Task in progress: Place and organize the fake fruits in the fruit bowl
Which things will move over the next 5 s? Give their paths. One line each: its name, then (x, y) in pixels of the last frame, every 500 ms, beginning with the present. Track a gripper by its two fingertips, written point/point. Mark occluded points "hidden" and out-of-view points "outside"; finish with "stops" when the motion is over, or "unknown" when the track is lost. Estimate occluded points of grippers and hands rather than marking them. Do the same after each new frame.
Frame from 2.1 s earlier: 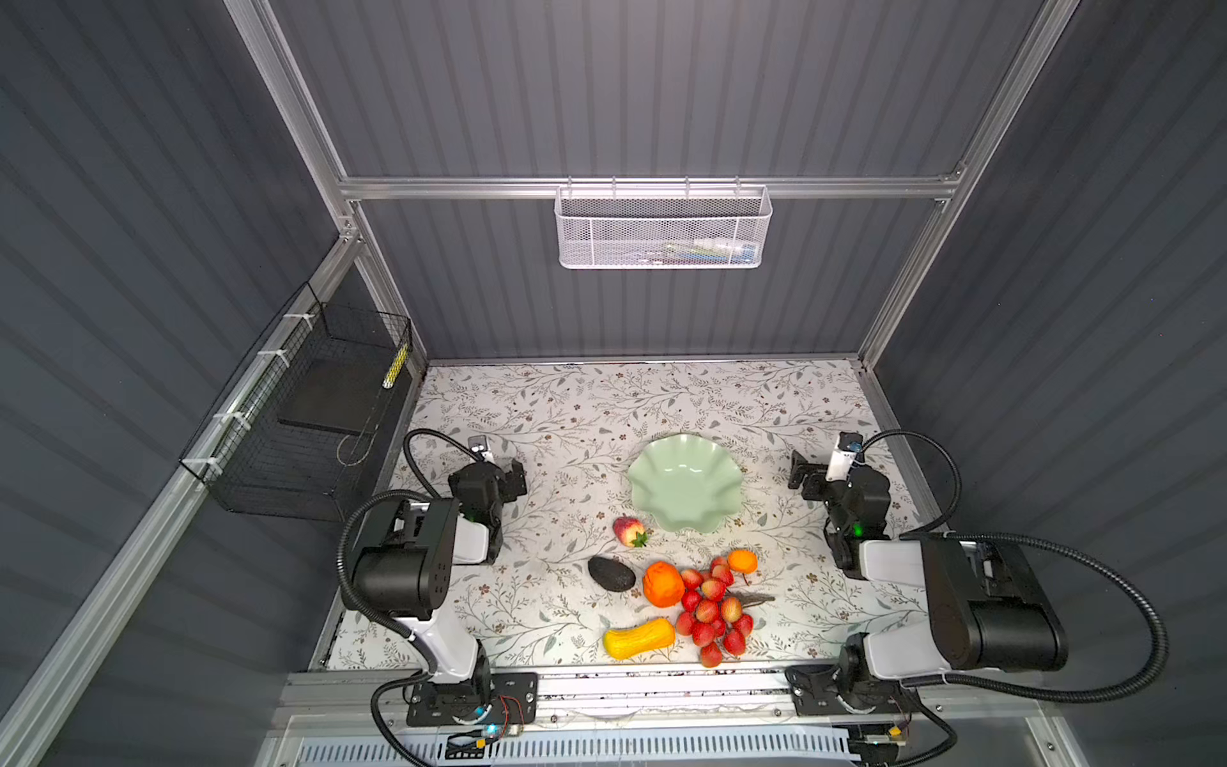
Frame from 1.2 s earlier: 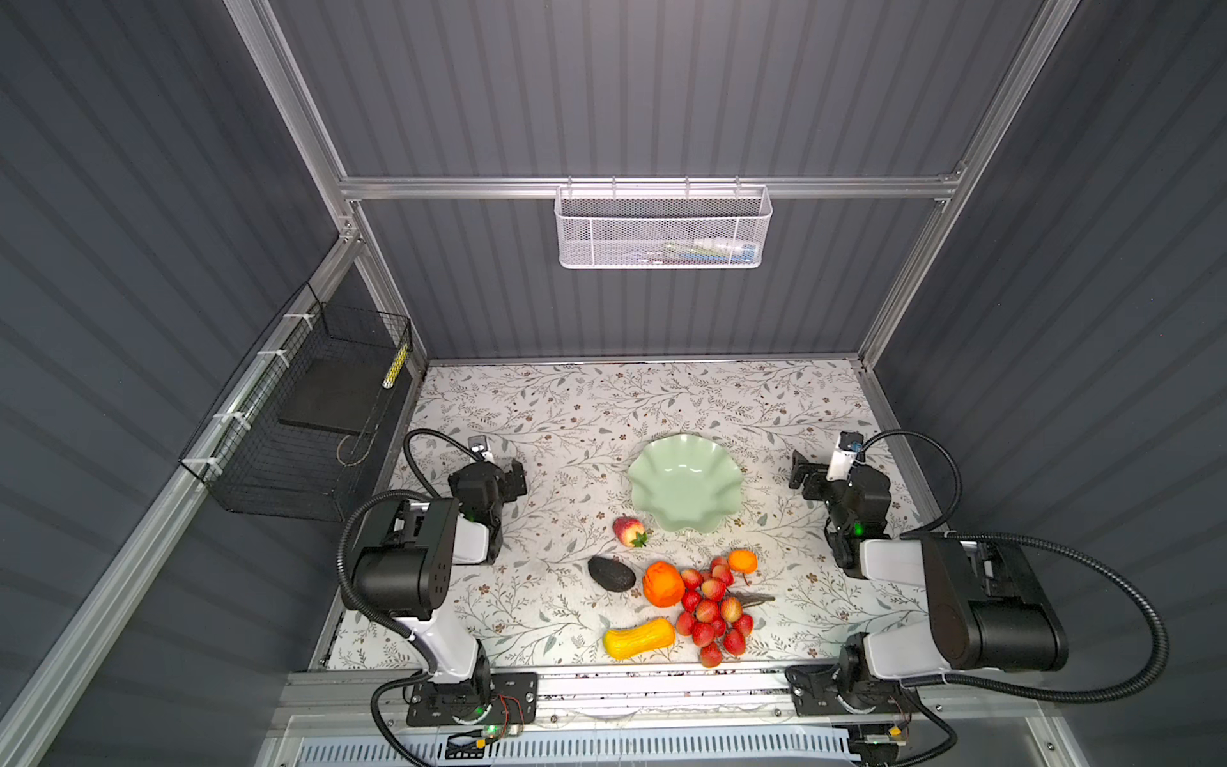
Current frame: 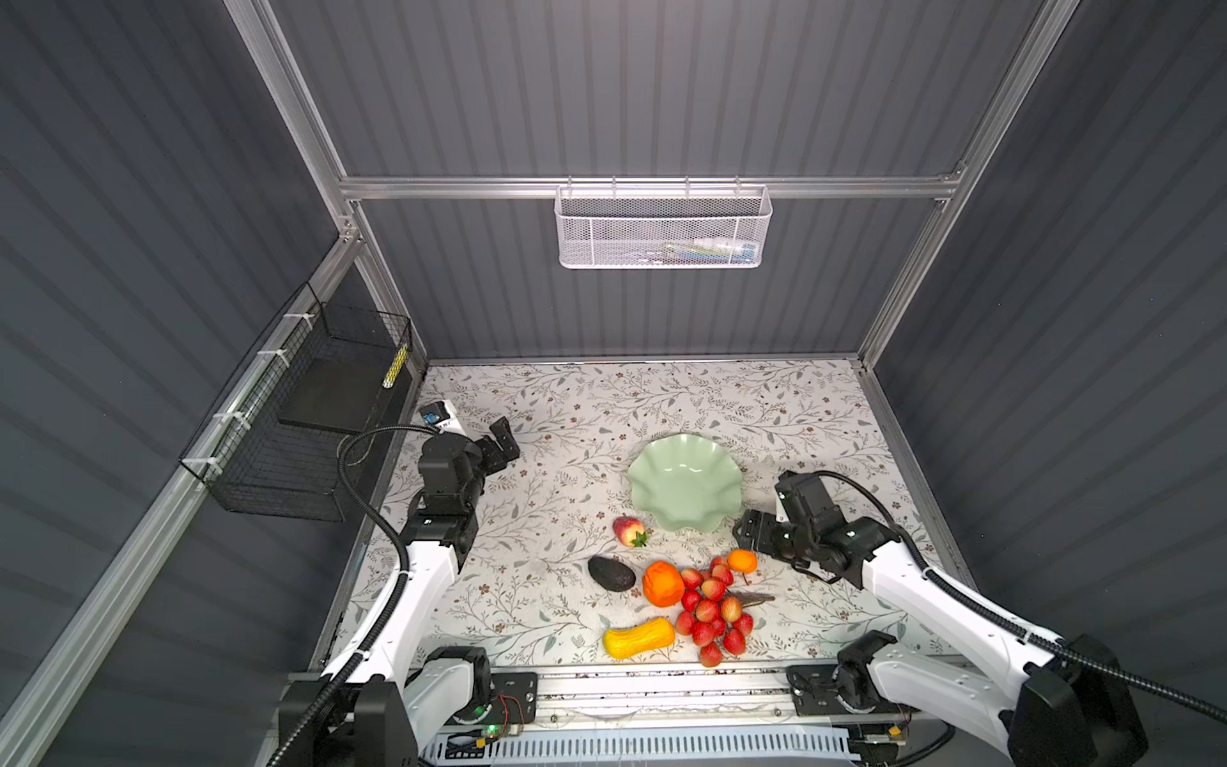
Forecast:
small orange tangerine: (742, 560) (742, 560) (759, 548) hidden hidden (684, 485) (702, 494) stops
red-yellow peach with green leaf: (631, 531) (631, 531) (631, 531) (631, 531) (631, 531) (631, 531) (631, 531) hidden (621, 513) (635, 481) (671, 467)
robot's left gripper: (460, 440)/(505, 421) (467, 444)/(510, 425) (468, 445)/(511, 425) (486, 452)/(525, 435) (508, 463)/(543, 450) (546, 487)/(582, 480) (590, 514)/(630, 525) (612, 526)/(647, 540) (608, 518)/(628, 526) (634, 466)/(655, 475) (664, 471)/(683, 480)
robot's right gripper: (734, 526)/(770, 536) (729, 548)/(756, 559) (750, 538)/(769, 546) (714, 469)/(733, 473) (681, 462)/(698, 463) (671, 442)/(711, 444) (722, 416)/(765, 424) (741, 419)/(784, 431) (742, 422)/(784, 435) (743, 426)/(783, 439) (754, 435)/(795, 449)

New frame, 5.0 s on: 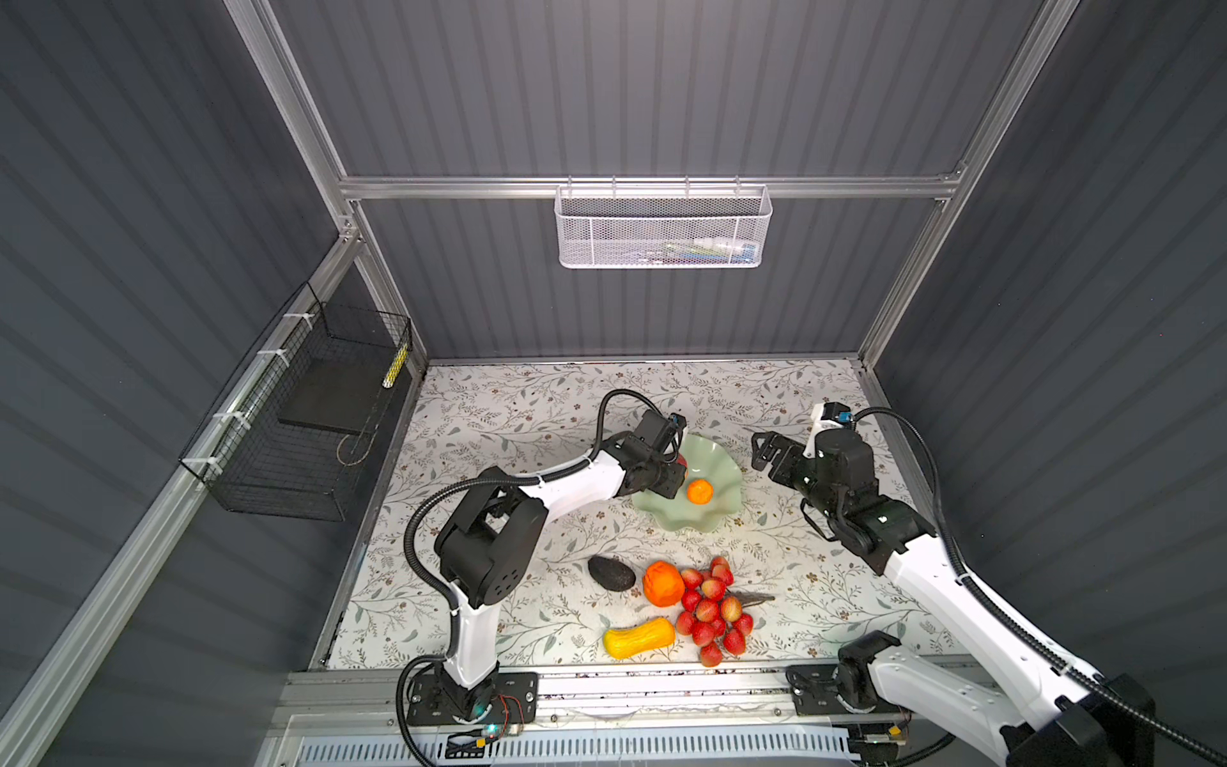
red-yellow peach with green leaf: (673, 466) hidden (671, 485) stops
large orange: (661, 583) (661, 583) (661, 583) (662, 584) (663, 585) hidden (700, 477) hidden hidden (694, 470) (694, 470)
robot's left gripper: (664, 472)/(683, 481) (658, 469)/(689, 482) (536, 419)/(588, 414) (482, 476)/(531, 455) (481, 478)/(530, 458) (481, 480)/(529, 459) (503, 497)/(547, 473) (535, 536)/(572, 511) (565, 565)/(600, 542) (577, 584)/(614, 563) (608, 573)/(629, 563)
robot's right gripper: (755, 436)/(796, 450) (755, 440)/(797, 453) (689, 499)/(728, 494) (635, 572)/(672, 552) (644, 584)/(668, 568) (646, 549)/(670, 536) (693, 458)/(718, 454) (686, 449)/(709, 443) (677, 450)/(711, 440) (698, 420)/(744, 413) (718, 435)/(766, 430)

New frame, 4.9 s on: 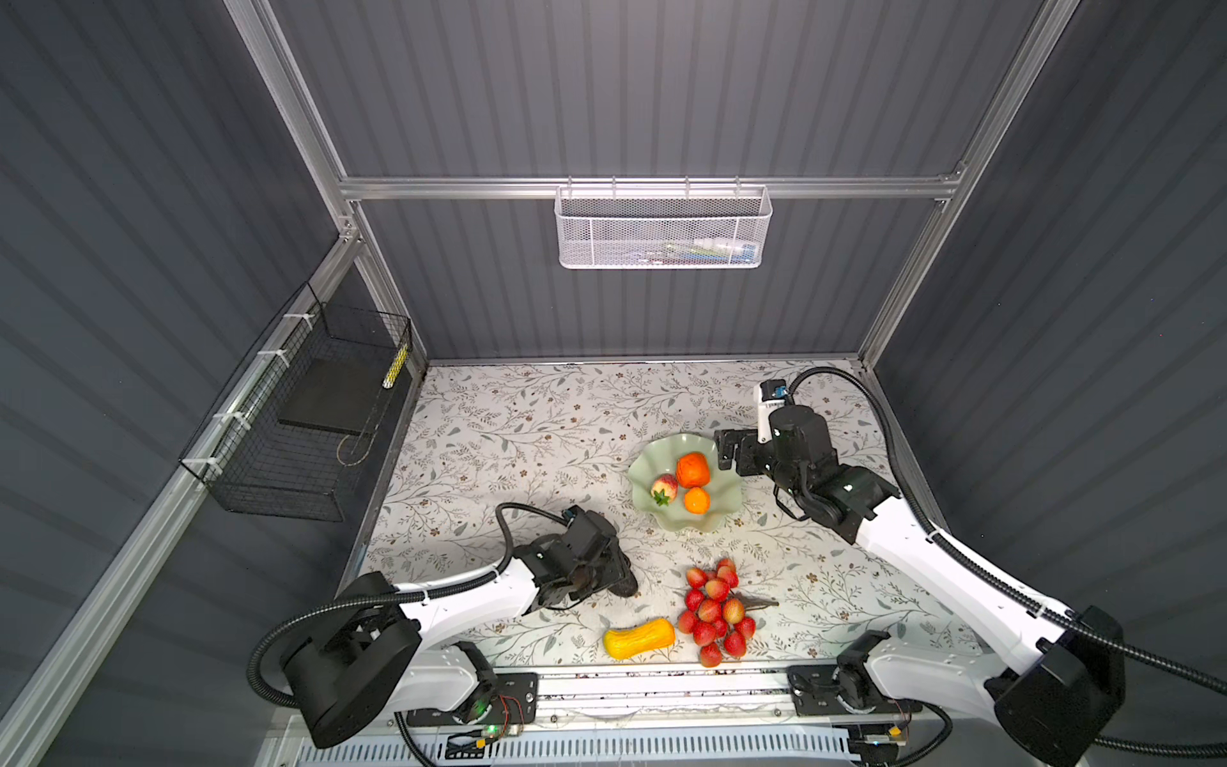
dark avocado: (619, 577) (648, 525) (689, 483) (690, 501) stops
long yellow fruit: (638, 637) (638, 637) (638, 637) (638, 637) (638, 637) (638, 637) (638, 631) (646, 559) (710, 476) (716, 478) (720, 481)
robot's left gripper: (603, 575)/(628, 563) (639, 519)/(658, 515) (681, 487)/(700, 488) (677, 490)/(708, 489) (595, 424)/(644, 417) (486, 480)/(532, 456) (472, 485)/(517, 458) (471, 486)/(515, 459) (476, 487)/(520, 460) (487, 469)/(533, 450) (543, 441)/(583, 437)
robot's right gripper: (716, 433)/(763, 428) (724, 437)/(771, 434) (747, 434)/(795, 434) (751, 439)/(799, 441) (722, 467)/(763, 458) (637, 625)/(652, 580) (633, 644)/(639, 615) (633, 574)/(641, 559) (697, 476)/(711, 472) (699, 477)/(726, 471) (721, 434)/(767, 434)

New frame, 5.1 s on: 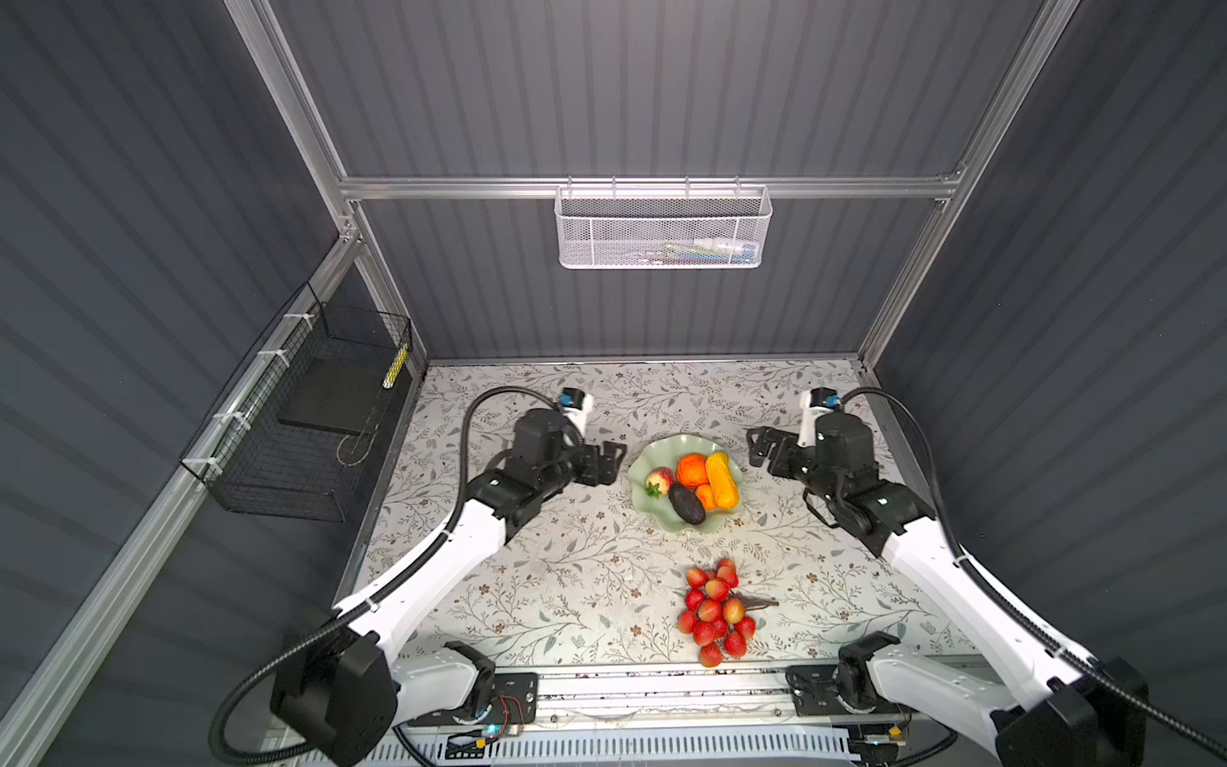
bunch of red lychees: (719, 610) (719, 610) (719, 610) (717, 609) (713, 608) (650, 531) (661, 485) (673, 479) (673, 478) (664, 474) (663, 474)
robot's left gripper: (587, 442)/(626, 450) (728, 513)/(751, 553) (761, 575)/(772, 615) (766, 591)/(774, 621) (762, 593)/(764, 597) (685, 499)/(687, 503) (694, 447)/(695, 450) (709, 448)/(712, 453) (696, 409)/(728, 446) (507, 416)/(560, 419) (453, 486)/(499, 475)
robot's right gripper: (748, 432)/(792, 438) (796, 455)/(828, 478) (799, 456)/(826, 479) (803, 455)/(830, 478) (804, 457)/(831, 481) (802, 454)/(828, 478) (804, 456)/(831, 479) (802, 458)/(829, 481) (806, 447)/(836, 469) (800, 443)/(846, 453) (803, 455)/(850, 460)

